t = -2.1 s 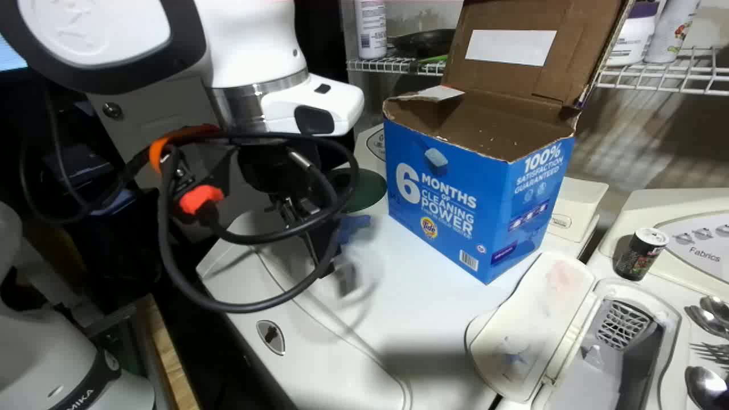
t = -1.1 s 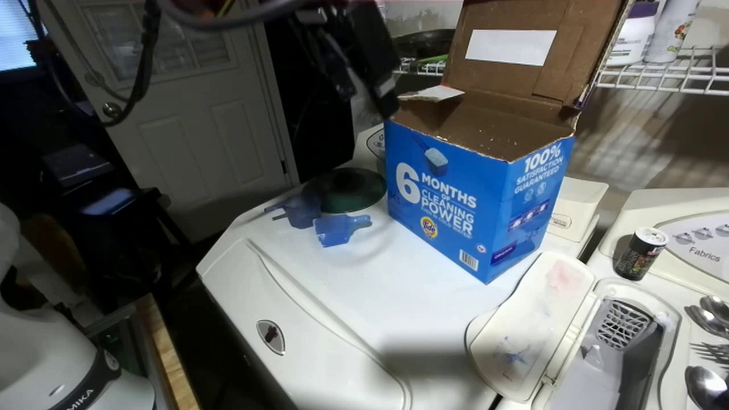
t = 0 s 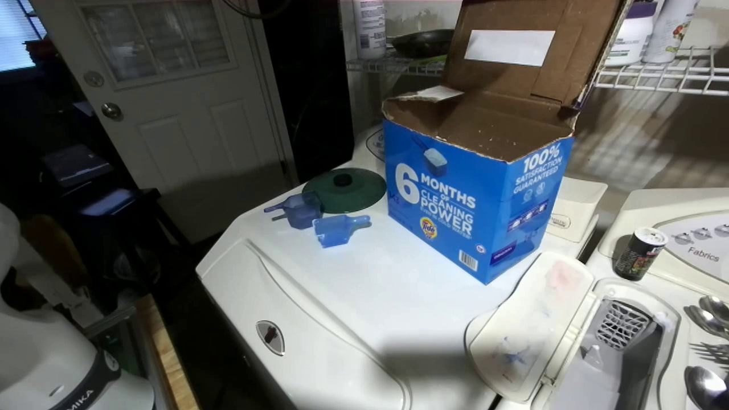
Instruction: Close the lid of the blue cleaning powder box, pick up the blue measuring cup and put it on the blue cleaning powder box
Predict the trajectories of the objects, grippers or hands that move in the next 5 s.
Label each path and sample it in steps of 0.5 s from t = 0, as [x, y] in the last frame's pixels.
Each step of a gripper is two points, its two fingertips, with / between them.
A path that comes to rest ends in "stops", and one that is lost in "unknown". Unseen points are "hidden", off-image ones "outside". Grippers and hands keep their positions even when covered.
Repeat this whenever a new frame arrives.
blue detergent box lid: [531, 49] [531, 49] [531, 49] [531, 49] [531, 49] [531, 49] [531, 49] [525, 50] [515, 52] [501, 63] [481, 97]
gripper: outside outside outside outside outside outside outside outside [603, 4]/[548, 0] [566, 29]/[519, 20] [500, 64]/[468, 52]

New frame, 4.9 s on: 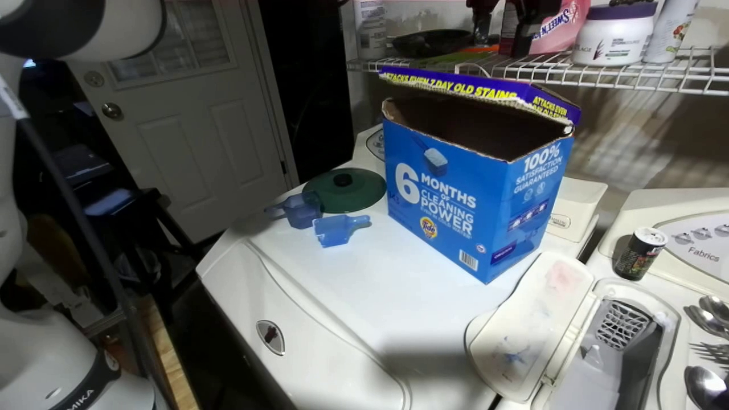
blue detergent box lid: [482, 96] [480, 101] [480, 110] [480, 117] [481, 118] [480, 120] [480, 120] [479, 119] [478, 117] [479, 106] [480, 104]
gripper: [515, 57]/[479, 45] [488, 82]/[460, 69] [476, 101]/[464, 93] [470, 114]/[470, 113] [471, 116]/[471, 116] [470, 119]/[469, 119] [470, 119]/[470, 119] [467, 116]/[464, 113] [464, 110]/[447, 98] [449, 80]/[424, 65] [412, 59]/[395, 44]

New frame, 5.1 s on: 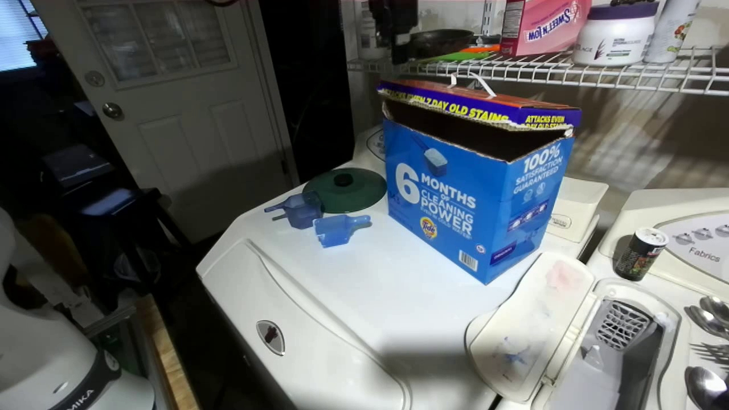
gripper: [400, 63]/[385, 48] [361, 76]/[355, 62] [347, 108]/[342, 92] [320, 187]/[312, 167] [321, 233]/[309, 209] [330, 255]/[318, 230] [341, 256]/[325, 232] [351, 249]/[332, 227] [349, 248]/[339, 237] [350, 239]/[349, 237] [345, 232]/[344, 231]

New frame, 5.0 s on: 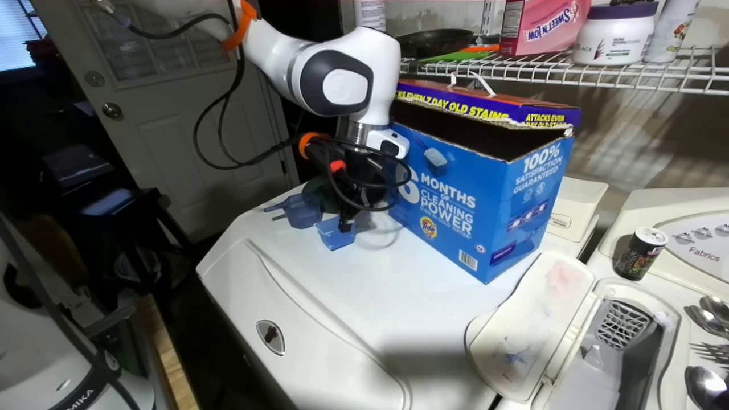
light blue measuring cup: [339, 231] [320, 196] [304, 127] [311, 47] [356, 16] [402, 20] [432, 35] [440, 49] [443, 65] [448, 88] [453, 92]
gripper: [345, 232]/[344, 231] [324, 197]/[323, 196] [305, 120]/[304, 119] [311, 33]/[311, 33] outside [404, 10]/[404, 9] [428, 30]/[428, 29] [432, 40]/[433, 39] [432, 57]/[433, 56] [436, 81]/[437, 80] [441, 90]/[442, 90]

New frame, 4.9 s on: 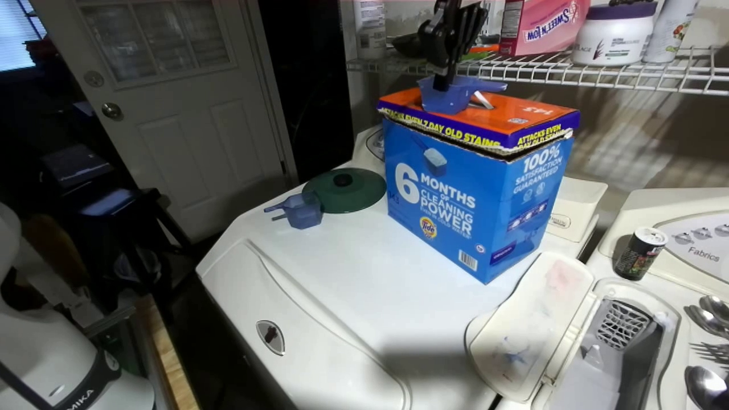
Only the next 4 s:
light blue measuring cup: [452, 93] [457, 81] [465, 89] [465, 78] stops
gripper: [440, 90]/[442, 90] [441, 103]/[448, 99] [435, 116]/[457, 105] [428, 104]/[454, 91] [437, 86]/[459, 73] [440, 64]/[458, 52] [427, 26]/[442, 23] outside outside

